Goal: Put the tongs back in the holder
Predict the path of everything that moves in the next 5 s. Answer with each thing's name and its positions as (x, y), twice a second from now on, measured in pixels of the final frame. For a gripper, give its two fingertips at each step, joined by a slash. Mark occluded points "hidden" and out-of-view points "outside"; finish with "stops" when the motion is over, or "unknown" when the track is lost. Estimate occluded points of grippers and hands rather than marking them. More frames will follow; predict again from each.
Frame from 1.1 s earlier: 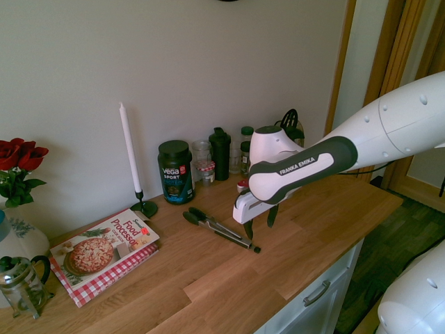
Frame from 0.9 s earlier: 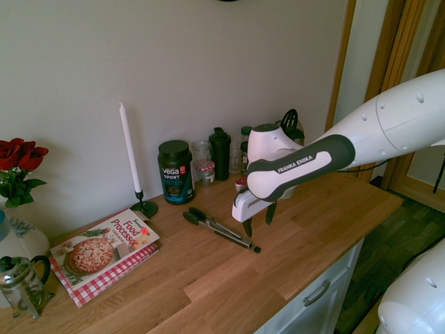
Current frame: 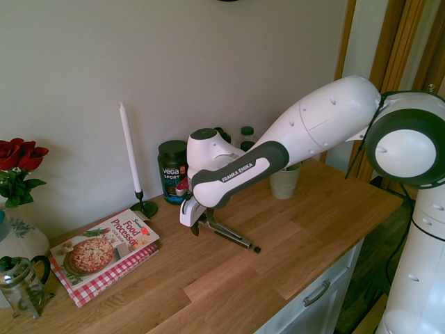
metal tongs with black tips: (219, 228) (219, 228) (218, 229) (218, 231) (219, 230) (220, 210) (233, 170) (257, 135) (274, 120) (280, 127) (280, 140)
robot gripper: (197, 236)/(211, 221) (197, 240)/(212, 224) (200, 239)/(211, 226) (203, 236)/(210, 228) (206, 233)/(210, 227) (207, 209)/(211, 204) (220, 165)/(225, 160) (247, 125)/(253, 122) (268, 106)/(276, 105) (274, 112)/(282, 112) (274, 125)/(283, 124)

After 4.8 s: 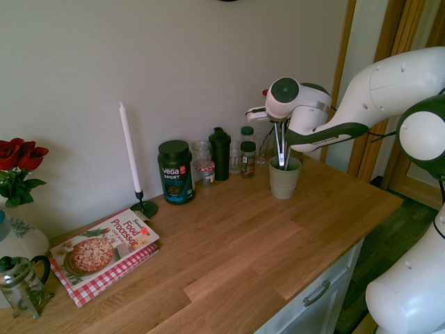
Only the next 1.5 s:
metal tongs with black tips: (280, 138) (280, 144) (281, 150) (281, 154)
robot gripper: (274, 122)/(282, 122) (273, 129)/(285, 129) (273, 136)/(287, 135) (273, 141)/(289, 140)

